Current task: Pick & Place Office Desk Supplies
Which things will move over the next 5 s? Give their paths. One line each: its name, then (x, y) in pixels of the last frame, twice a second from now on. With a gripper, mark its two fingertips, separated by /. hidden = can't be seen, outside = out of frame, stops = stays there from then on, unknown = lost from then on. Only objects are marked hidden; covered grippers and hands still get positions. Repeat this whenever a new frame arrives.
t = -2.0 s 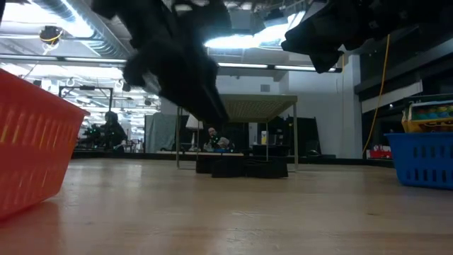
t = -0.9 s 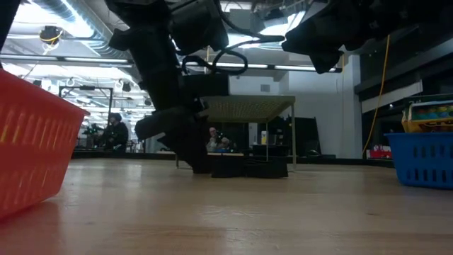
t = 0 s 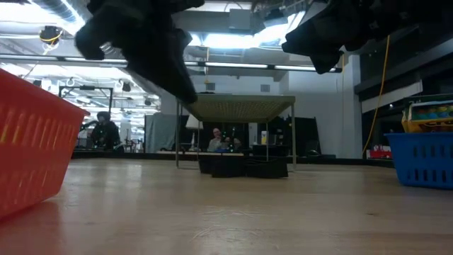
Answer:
black fabric roll: (213, 164) (213, 164) (213, 164) (213, 164) (206, 148) hidden hidden hidden hidden hidden hidden
left gripper: (190, 103)/(196, 98) (196, 132)/(206, 126) (203, 161)/(216, 153) (205, 174)/(216, 167) (195, 158)/(205, 153) outside outside outside outside (217, 86)/(225, 80) (226, 107)/(235, 101)
right gripper: (282, 47)/(286, 35) (282, 47)/(286, 35) (282, 47)/(286, 35) (282, 48)/(286, 36) (283, 49)/(287, 37) (283, 50)/(287, 37) (283, 50)/(287, 37) (283, 50)/(287, 37) (285, 54)/(289, 43) (291, 67)/(295, 58) outside

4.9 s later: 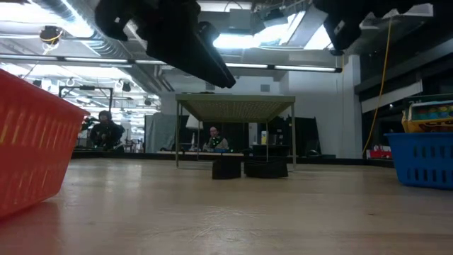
black fabric roll: (226, 169) (226, 169) (226, 169) (226, 169) (226, 169) (226, 169) (227, 169) (239, 134) hidden hidden hidden
left gripper: (225, 88)/(234, 83) (229, 183)/(239, 174) (244, 165)/(258, 154) (242, 153)/(254, 139) (241, 152)/(246, 145) (229, 166)/(238, 160) (217, 178)/(229, 169) (229, 145)/(239, 137) outside outside outside

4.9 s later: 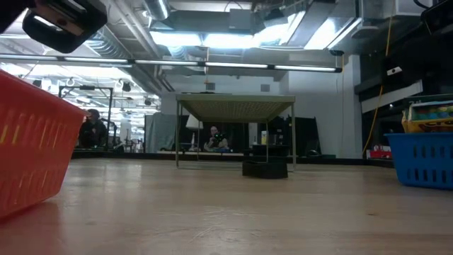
left gripper: outside (231, 54)/(241, 47) (236, 117)/(245, 110) (239, 167)/(247, 157) (250, 166)/(260, 155) (230, 172)/(240, 164) (235, 170)/(244, 162) (241, 167)/(248, 160) (247, 171)/(255, 162) (252, 174)/(260, 163) (248, 175)/(257, 166)

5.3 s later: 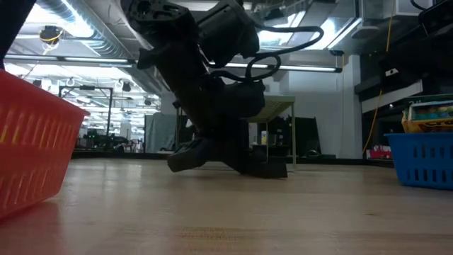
black fabric roll: (255, 166) (236, 132) hidden hidden hidden hidden hidden hidden hidden hidden hidden
black fabric roll: (268, 170) (268, 170) (268, 170) (268, 170) (268, 170) (268, 170) (268, 170) (268, 170) (268, 170) (265, 169) (239, 25)
left gripper: (246, 174)/(254, 166) (228, 142)/(237, 134) outside outside outside outside outside (270, 109)/(280, 104) (263, 176)/(278, 169) (258, 178)/(270, 171) (231, 44)/(243, 33)

